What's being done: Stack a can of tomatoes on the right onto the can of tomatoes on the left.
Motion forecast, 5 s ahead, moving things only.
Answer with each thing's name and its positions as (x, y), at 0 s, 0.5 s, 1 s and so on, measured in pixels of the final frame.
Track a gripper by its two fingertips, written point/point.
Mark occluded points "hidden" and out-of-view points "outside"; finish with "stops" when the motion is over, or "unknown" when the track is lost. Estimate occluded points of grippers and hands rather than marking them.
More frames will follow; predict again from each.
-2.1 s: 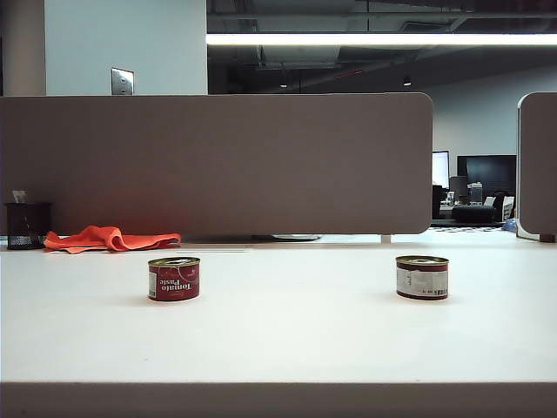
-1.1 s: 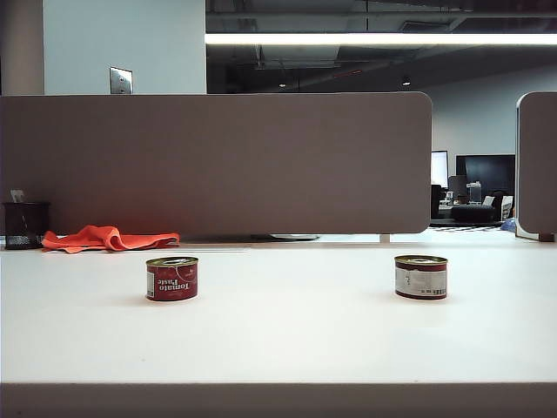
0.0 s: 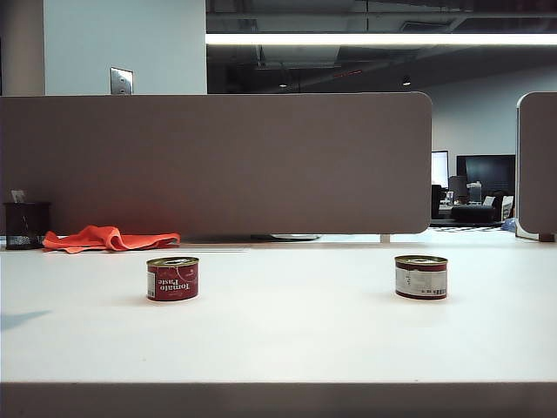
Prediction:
tomato can with white label: (422, 278) (422, 278) (422, 278) (421, 278) (418, 278) (419, 278) (424, 278) (387, 237) (301, 198) (198, 205) (181, 224)
black robot gripper: outside (447, 82)/(467, 84) (377, 162)/(441, 166) (380, 235)/(447, 233) (383, 263)/(452, 268) (387, 264)/(452, 268) (397, 267)/(449, 269) (363, 228)/(412, 232) (279, 188)/(325, 192) (173, 199)/(221, 198) (156, 220)/(205, 216)

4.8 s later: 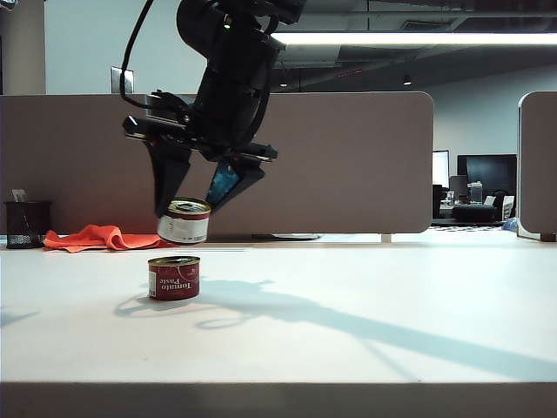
tomato can with white label: (184, 221) (175, 229) (174, 241) stops
black robot gripper: (159, 217)/(209, 213) (150, 224)/(200, 221) (144, 223)/(196, 225) (170, 107)/(219, 124) (264, 17)/(293, 34) outside outside outside (552, 164)/(554, 170) (535, 161)/(536, 168) (533, 149)/(534, 157)

